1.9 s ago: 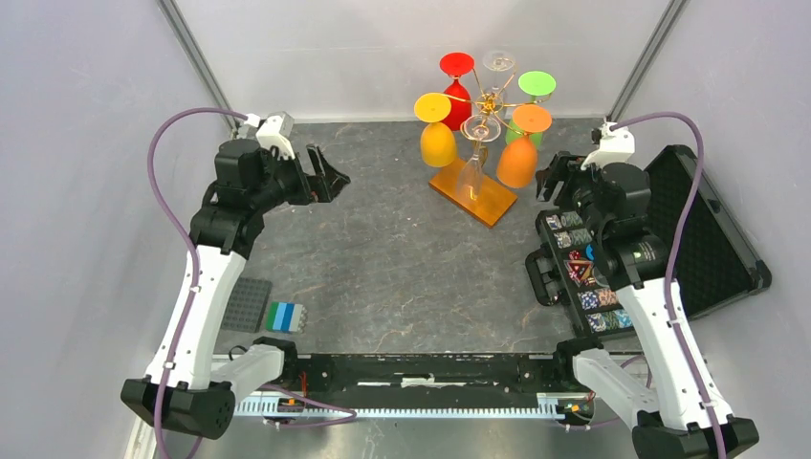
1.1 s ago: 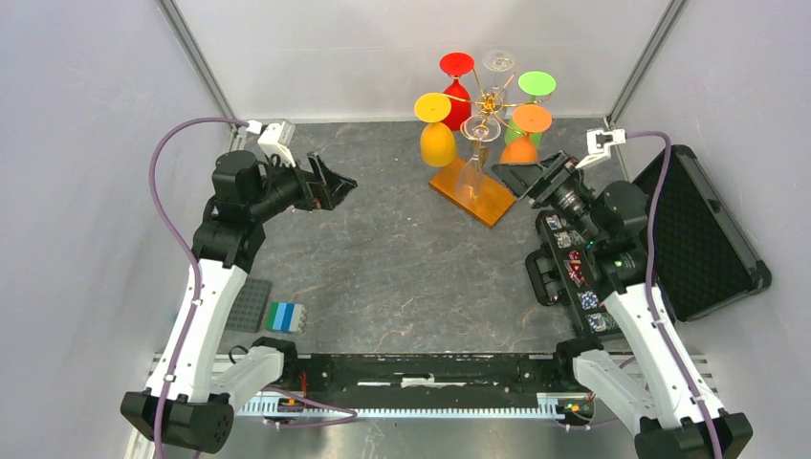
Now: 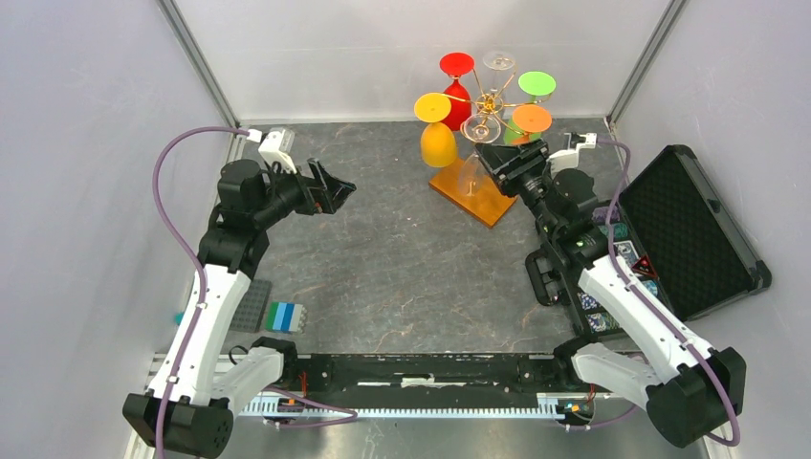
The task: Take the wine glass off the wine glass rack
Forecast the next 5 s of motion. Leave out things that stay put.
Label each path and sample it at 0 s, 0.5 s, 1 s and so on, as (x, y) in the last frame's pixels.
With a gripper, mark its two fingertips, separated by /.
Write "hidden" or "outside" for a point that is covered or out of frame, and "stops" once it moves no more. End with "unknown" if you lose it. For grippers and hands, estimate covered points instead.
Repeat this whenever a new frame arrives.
clear wine glass: (474, 160) (474, 160) (481, 152) (478, 150) (470, 152) (484, 157) (497, 162) (506, 169) (497, 191) (488, 202) (482, 202)
robot's left gripper: (324, 183)/(353, 185) (322, 186)/(352, 187) (320, 186)/(350, 187) (317, 186)/(348, 186) (315, 186)/(346, 185) (314, 186)/(345, 185) (316, 188)/(346, 188) (352, 188)/(377, 196) (439, 192)/(445, 232) (483, 194)/(482, 223) (497, 209)/(497, 216)
robot's right gripper: (478, 144)/(483, 155) (488, 126)/(492, 138) (492, 132)/(492, 132) (489, 128)/(489, 128) (475, 129)/(475, 129) (484, 116)/(484, 116) (508, 116)/(508, 116) (522, 156)/(522, 156) (510, 191)/(510, 191) (504, 196)/(504, 196) (495, 196)/(495, 196)

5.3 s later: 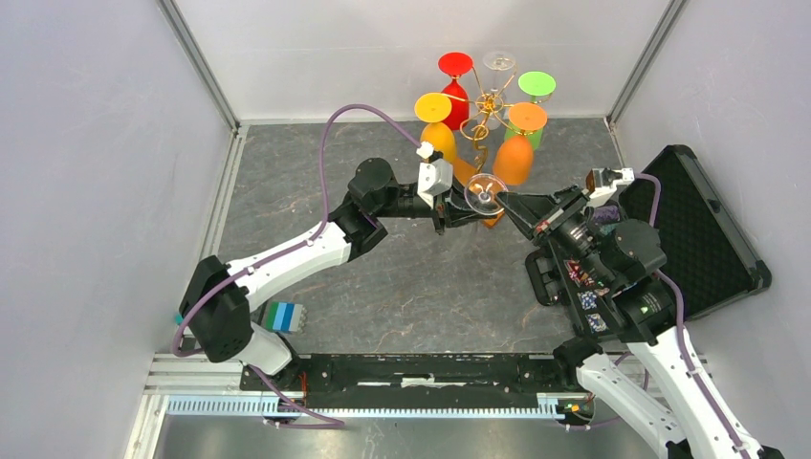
clear wine glass: (482, 202) (466, 182) (438, 169) (417, 168) (409, 166) (402, 169) (397, 158) (403, 119) (407, 95) (419, 168) (448, 208)
robot's left gripper: (497, 211)/(497, 212) (486, 184)/(486, 185) (429, 128)/(429, 128) (403, 128)/(404, 128) (394, 126)/(394, 126) (386, 136)/(386, 136) (365, 159)/(375, 157) (342, 205)/(370, 208) (312, 207)/(349, 212) stops
robot's right gripper: (495, 194)/(495, 194) (499, 181)/(502, 194) (483, 204)/(492, 205) (471, 206)/(468, 206) (453, 205)/(450, 204) (438, 198)/(438, 197) (424, 189)/(424, 189) (442, 136)/(442, 136) (453, 126)/(453, 126) (431, 181)/(432, 181) (455, 205)/(455, 205)

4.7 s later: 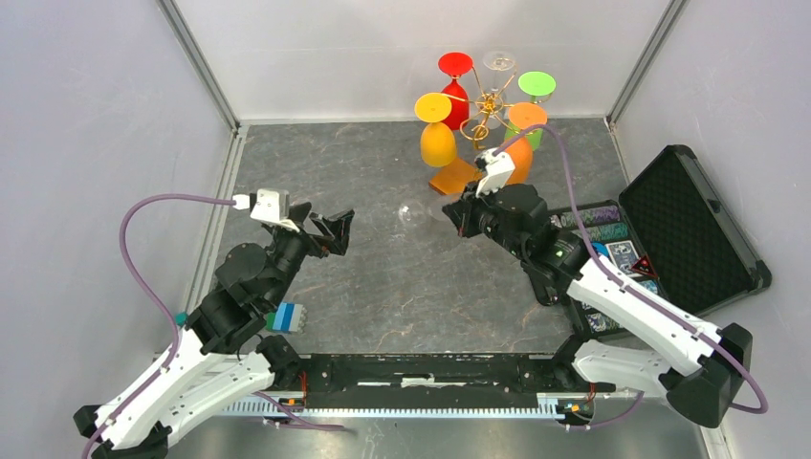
clear wine glass: (441, 210) (451, 206) (456, 204) (460, 204) (482, 219) (503, 230) (515, 230) (511, 230) (507, 235) stops
robot's right gripper: (445, 206)/(445, 206) (458, 206)/(458, 206) (460, 204)/(460, 204) (461, 204)/(461, 204) (482, 214)/(482, 214) (504, 227)/(504, 227) (513, 225)/(513, 225) (506, 227)/(506, 227) (503, 230)/(503, 230) (490, 215)/(515, 202) (508, 165)/(548, 155)

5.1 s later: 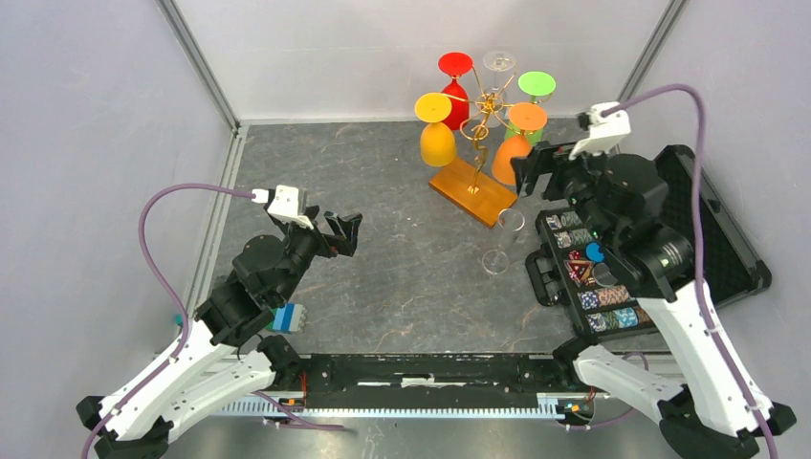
orange wine glass: (518, 146) (518, 146) (518, 146) (518, 146) (517, 141) (521, 134) (522, 131) (525, 137) (514, 141) (506, 136) (512, 128)
robot's right gripper: (514, 156)/(557, 150) (536, 107)/(577, 117) (551, 114)/(570, 125) (542, 118)/(550, 126) (535, 116)/(536, 119) (540, 114)/(540, 114) (538, 113)/(538, 113) (540, 118)/(540, 118) (531, 129)/(531, 129) (512, 119)/(512, 119) (526, 110)/(526, 110)

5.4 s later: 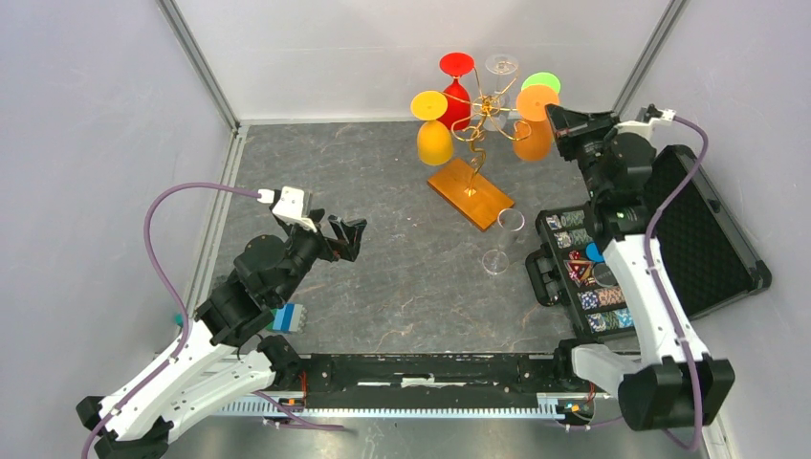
orange wine glass: (535, 124) (550, 146) (522, 156) (501, 162) (497, 162) (492, 165) (484, 169) (454, 172) (421, 182) (422, 248) (440, 253)
robot's left gripper: (327, 210)/(364, 219) (338, 212)/(374, 222) (400, 214)/(427, 224) (419, 167)/(433, 163) (444, 162)/(438, 154) (451, 163)/(444, 158) (446, 166)/(446, 166) (437, 158)/(437, 158) (405, 192)/(405, 192) (429, 249)/(429, 249) (456, 255)/(456, 255)
robot's right gripper: (551, 107)/(551, 107) (566, 133)/(566, 133) (559, 158)/(559, 158) (545, 156)/(545, 156) (551, 155)/(551, 155) (547, 158)/(547, 158) (542, 162)/(541, 162) (532, 157)/(519, 168) (554, 128)/(572, 133) (564, 167)/(599, 168) (577, 177)/(614, 179)

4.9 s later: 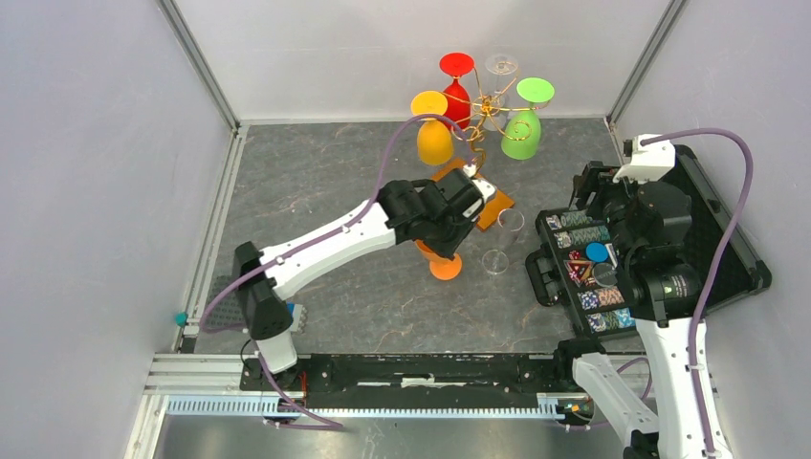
yellow wine glass: (433, 129) (433, 129) (433, 129) (433, 129) (433, 129) (433, 129) (424, 121) (427, 111) (427, 109) (432, 106) (447, 110)
robot's left gripper: (452, 251)/(452, 251) (456, 257)/(457, 258) (452, 237)/(467, 250) (388, 156)/(425, 165) (393, 122)/(416, 114) (417, 113)/(425, 108) (424, 102)/(424, 102) (418, 95)/(418, 95) (419, 85)/(419, 85) (424, 81)/(424, 81) (439, 88)/(439, 88)
robot's right gripper: (577, 175)/(614, 176) (576, 180)/(612, 182) (575, 182)/(611, 184) (569, 182)/(605, 184) (559, 182)/(592, 184) (555, 182)/(587, 183) (554, 184)/(586, 185) (555, 183)/(586, 184) (552, 182)/(583, 183) (548, 181)/(579, 181) (540, 182)/(573, 179)

